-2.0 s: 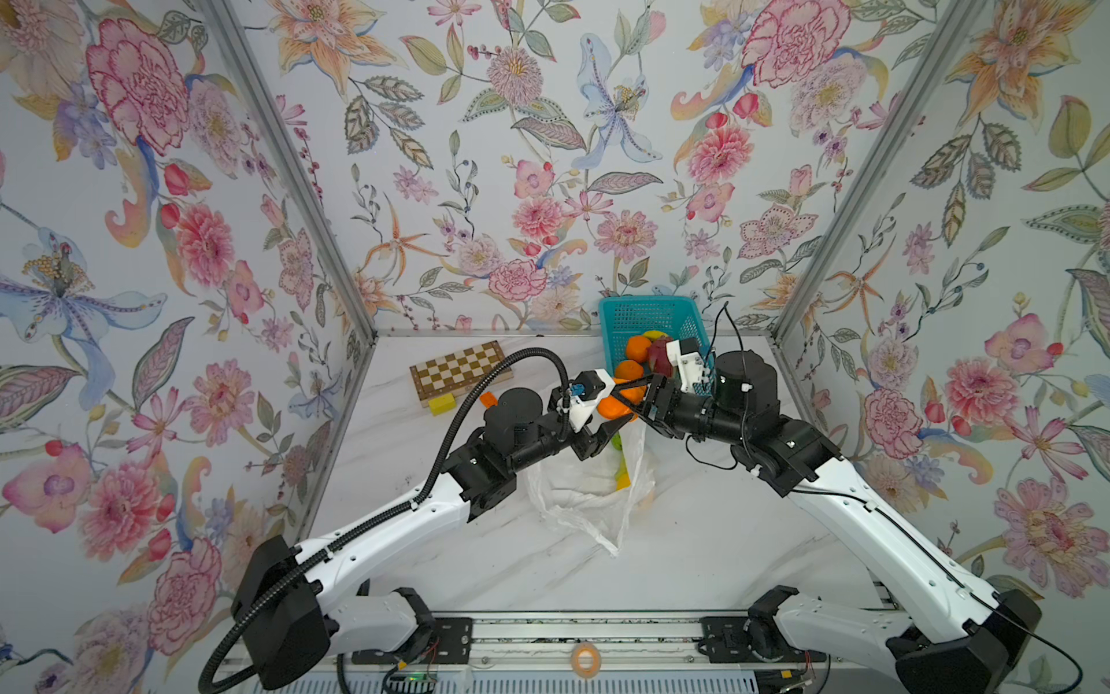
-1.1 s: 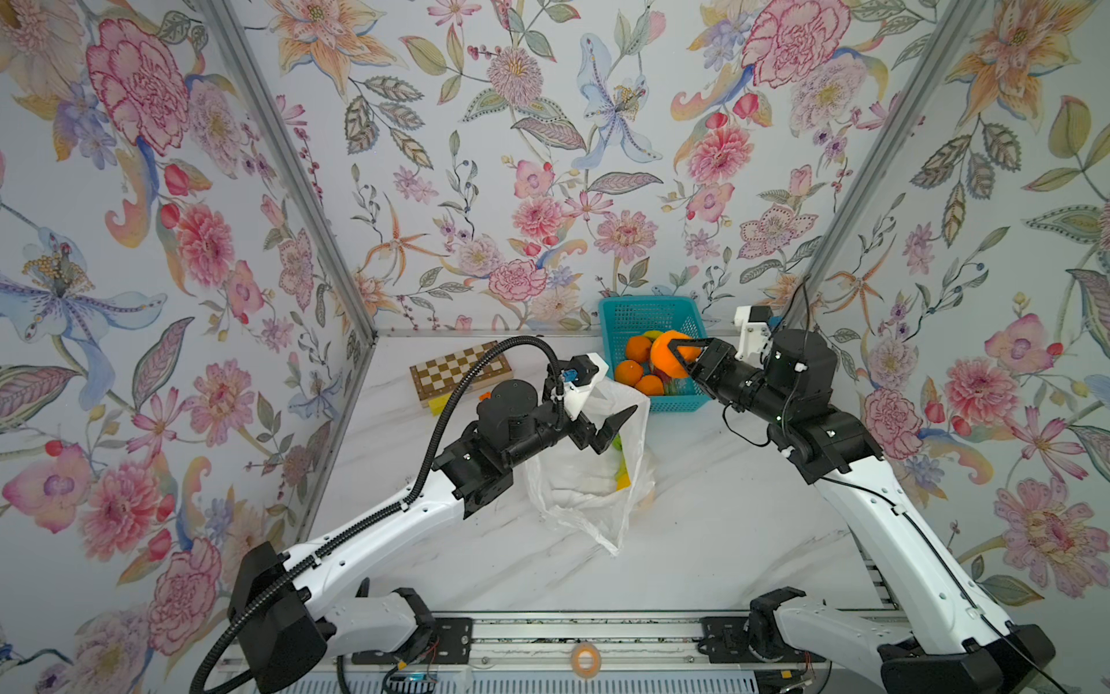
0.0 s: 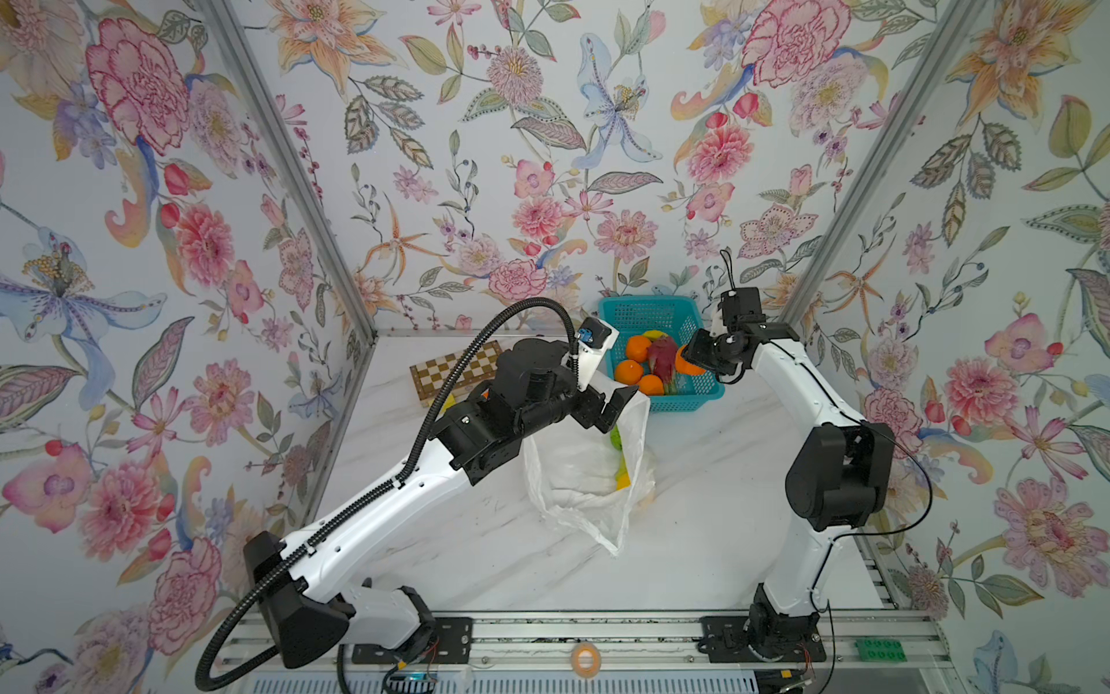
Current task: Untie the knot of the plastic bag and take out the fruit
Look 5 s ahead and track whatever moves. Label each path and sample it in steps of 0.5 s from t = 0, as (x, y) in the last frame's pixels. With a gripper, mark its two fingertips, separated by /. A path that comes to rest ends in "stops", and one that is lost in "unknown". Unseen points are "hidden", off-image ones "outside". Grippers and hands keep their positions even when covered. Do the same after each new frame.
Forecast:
robot's left gripper: (594, 354)/(637, 390) (587, 368)/(631, 399) (584, 368)/(629, 399) (591, 391)/(628, 417) (586, 428)/(617, 449) (582, 444)/(613, 464) (589, 448)/(618, 464) (599, 428)/(636, 446) (614, 426)/(637, 437) (610, 432)/(627, 442) (603, 429)/(621, 439)
robot's right gripper: (685, 353)/(700, 359) (682, 369)/(697, 375) (676, 367)/(699, 375) (682, 324)/(714, 333) (639, 391)/(679, 399) (613, 441)/(637, 446) (624, 422)/(624, 422) (618, 423)/(618, 423) (618, 423)/(618, 423) (629, 424)/(631, 425) (642, 457)/(645, 458)

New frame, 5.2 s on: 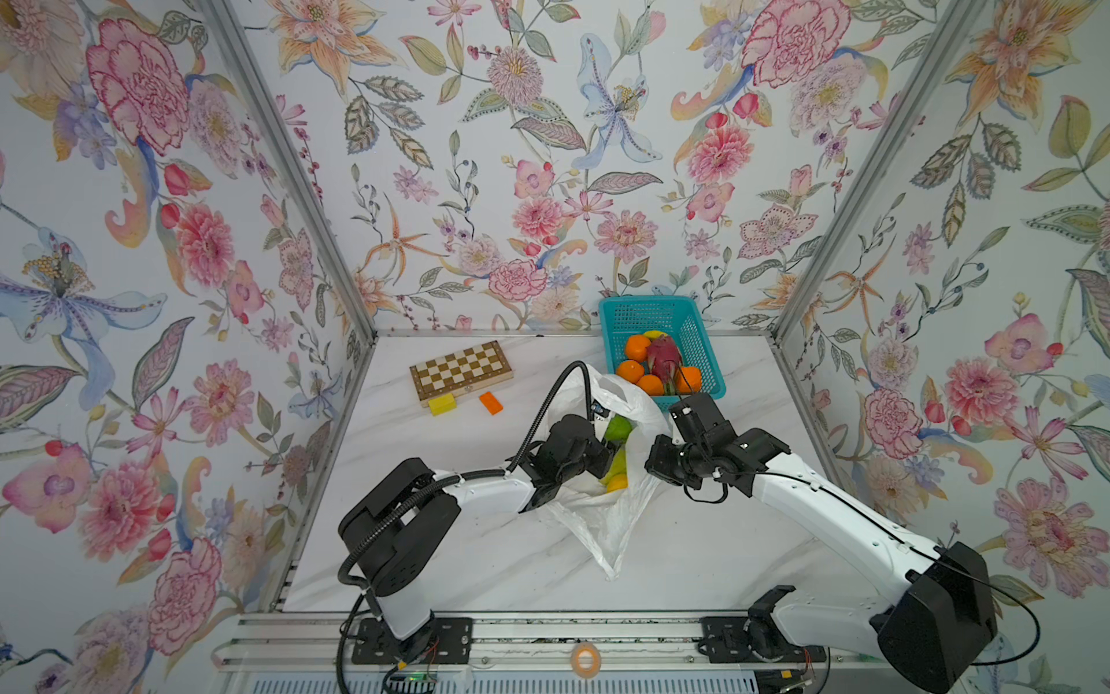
white plastic bag: (600, 463) (601, 458) (602, 450) (601, 445) (599, 443) (595, 444) (596, 452) (585, 474) (580, 478) stops
green fruit: (617, 429) (619, 427) (620, 425) (619, 424) (615, 425) (611, 420) (610, 404) (622, 394) (635, 377) (647, 357) (658, 337)
robot's left gripper: (602, 430)/(621, 442) (605, 424)/(631, 435) (603, 420)/(632, 432) (606, 423)/(627, 433) (601, 422)/(623, 432) (596, 419)/(618, 431) (598, 392)/(621, 410) (613, 379)/(632, 406) (624, 363)/(642, 394) (622, 361)/(644, 398) (597, 351)/(634, 396)
robot's right gripper: (643, 463)/(646, 464) (643, 462)/(646, 463) (641, 458)/(644, 460) (640, 459)/(644, 460) (639, 456)/(644, 458) (632, 441)/(653, 453) (656, 379)/(685, 402) (644, 358)/(662, 376) (624, 372)/(633, 387) (625, 372)/(631, 382) (653, 326)/(663, 339)

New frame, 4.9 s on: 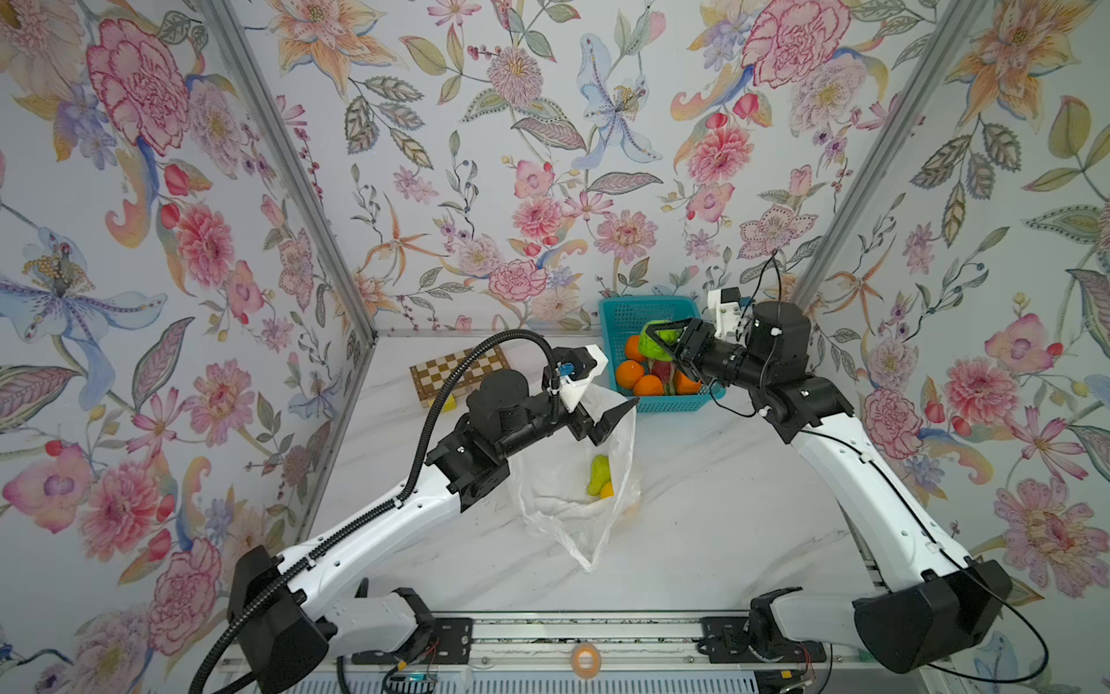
white plastic bag: (576, 472) (576, 472) (576, 472) (576, 472) (576, 472) (576, 472) (576, 472) (576, 472) (576, 472) (589, 490) (596, 498)
green fruit: (657, 340) (665, 321) (674, 323) (674, 328) (668, 330) (659, 335) stops
robot's left gripper: (600, 352)/(637, 399) (584, 340)/(626, 376) (591, 335)/(633, 362) (602, 337)/(643, 360) (603, 336)/(645, 357) (586, 348)/(622, 365) (575, 392)/(609, 414) (554, 440)/(586, 461) (559, 462)/(589, 482) (567, 474)/(596, 493) (562, 484)/(591, 503)
robot's right gripper: (651, 331)/(661, 344) (660, 310)/(674, 324) (671, 304)/(686, 315) (670, 323)/(685, 333) (668, 317)/(690, 332) (685, 268)/(711, 287) (660, 329)/(692, 348) (618, 426)/(652, 443) (605, 456)/(635, 469) (641, 505)/(644, 506) (649, 528)/(651, 528)

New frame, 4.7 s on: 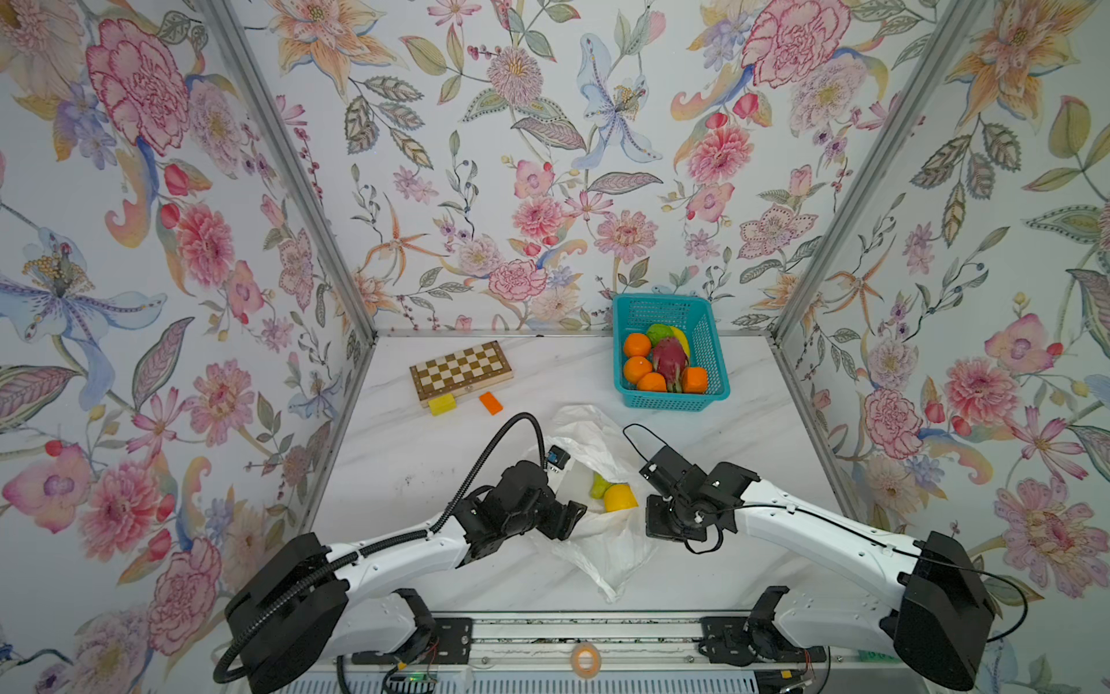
white plastic bag: (598, 501) (595, 496) (591, 489) (591, 483) stops
yellow-green pear: (602, 484) (609, 475) (612, 472) hidden hidden hidden (600, 451) (595, 441) (593, 411) (609, 385) (617, 376)
robot's left gripper: (559, 492)/(586, 511) (574, 465)/(604, 481) (582, 462)/(620, 476) (589, 465)/(626, 479) (590, 468)/(620, 480) (592, 469)/(616, 478) (586, 463)/(609, 472) (581, 445)/(604, 456) (581, 410)/(605, 425) (601, 378)/(624, 400) (612, 367)/(634, 394)
robot's right gripper: (650, 527)/(651, 527) (645, 520)/(647, 521) (640, 508)/(643, 508) (639, 507)/(642, 508) (637, 505)/(642, 506) (624, 486)/(653, 493) (618, 441)/(657, 458) (623, 415)/(660, 435) (622, 379)/(655, 399) (607, 368)/(636, 386) (605, 362)/(625, 375)

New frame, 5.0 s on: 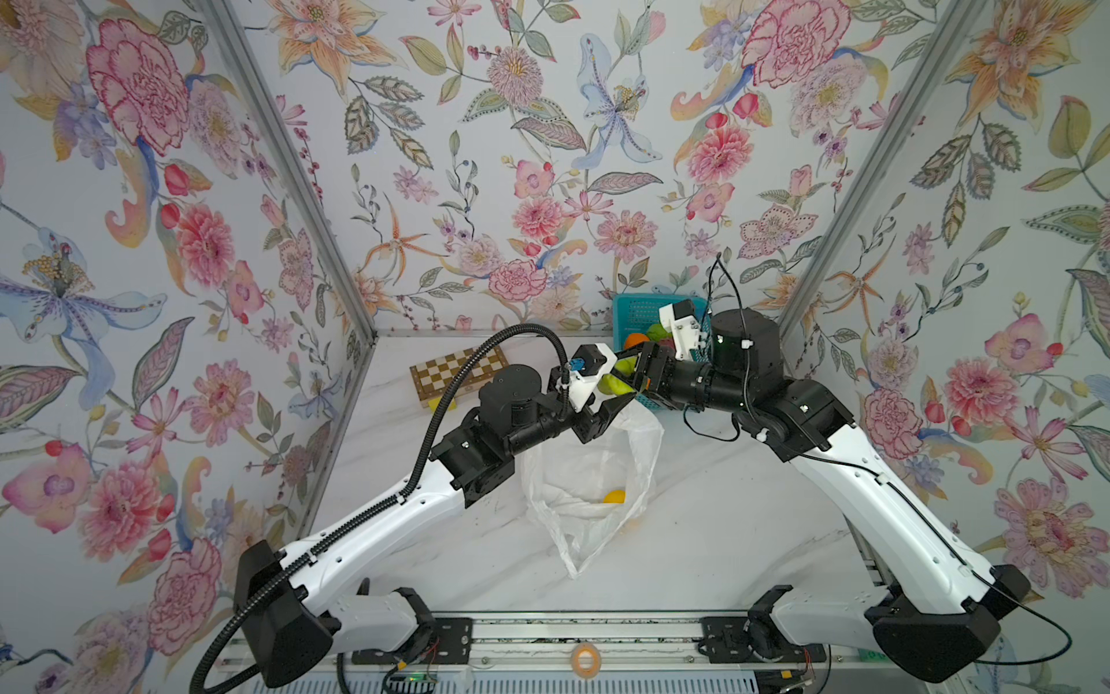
yellow-green pear: (617, 376) (633, 358) (648, 339) (663, 321) (673, 311) (687, 324) (693, 332) stops
robot's left gripper: (612, 367)/(634, 394) (594, 354)/(632, 393) (592, 356)/(632, 397) (606, 348)/(643, 391) (618, 347)/(652, 390) (616, 352)/(649, 393) (615, 350)/(651, 388) (606, 360)/(643, 395) (585, 375)/(625, 402) (572, 410)/(607, 430) (567, 446)/(597, 461)
robot's right gripper: (605, 362)/(625, 375) (616, 355)/(633, 367) (655, 317)/(670, 332) (655, 303)/(670, 316) (664, 298)/(680, 307) (681, 316)/(697, 324) (682, 319)/(701, 331) (685, 306)/(712, 322) (705, 246)/(740, 263) (696, 295)/(733, 311) (639, 425)/(672, 450)

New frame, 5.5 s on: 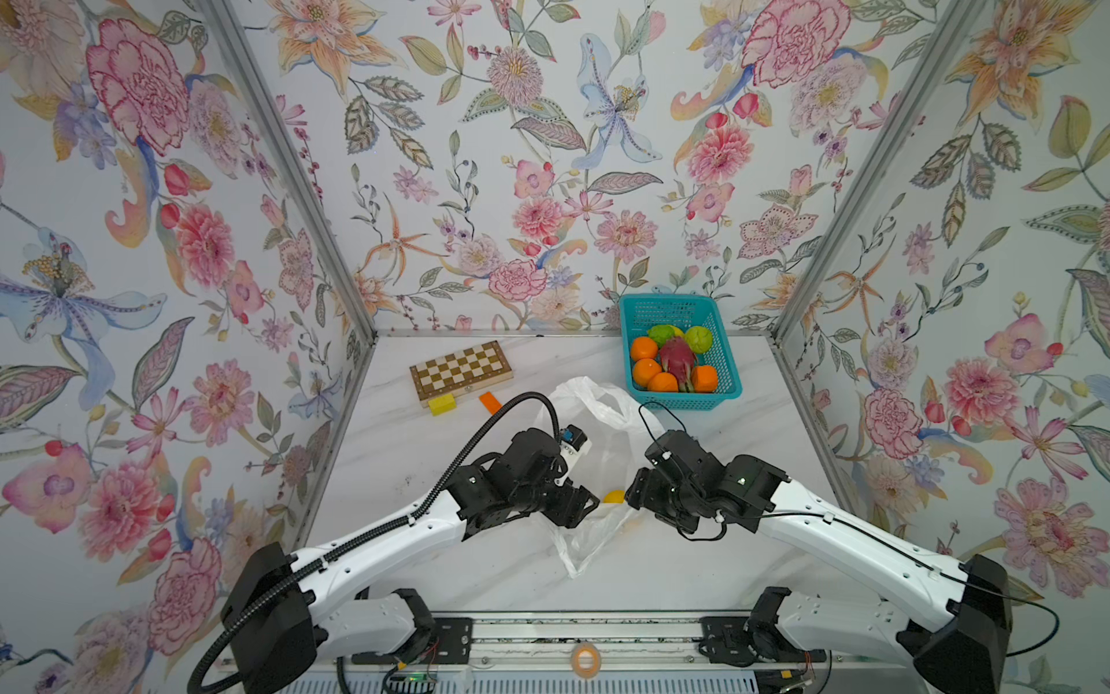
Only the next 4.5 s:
white plastic bag: (593, 475) (607, 515) (607, 514) (612, 500) (619, 507) (619, 507) (616, 496) (624, 491) stops
yellow lemon: (616, 498) (631, 510) (635, 510) hidden (638, 503) (640, 501) (640, 493) (640, 490) (636, 483) (633, 475)
robot's left gripper: (573, 486)/(598, 505) (585, 483)/(611, 504) (605, 493)/(628, 517) (622, 491)/(644, 515) (629, 500)/(651, 530) (629, 505)/(648, 529) (626, 490)/(646, 513) (627, 483)/(647, 507) (622, 475)/(641, 500) (621, 466)/(641, 491)
robot's right gripper: (624, 495)/(654, 511) (658, 549)/(658, 549) (648, 547)/(648, 547) (640, 542)/(640, 542) (645, 543)/(645, 543) (647, 540)/(647, 541) (646, 509)/(678, 526) (659, 480)/(692, 501) (661, 486)/(696, 508) (671, 458)/(705, 483)

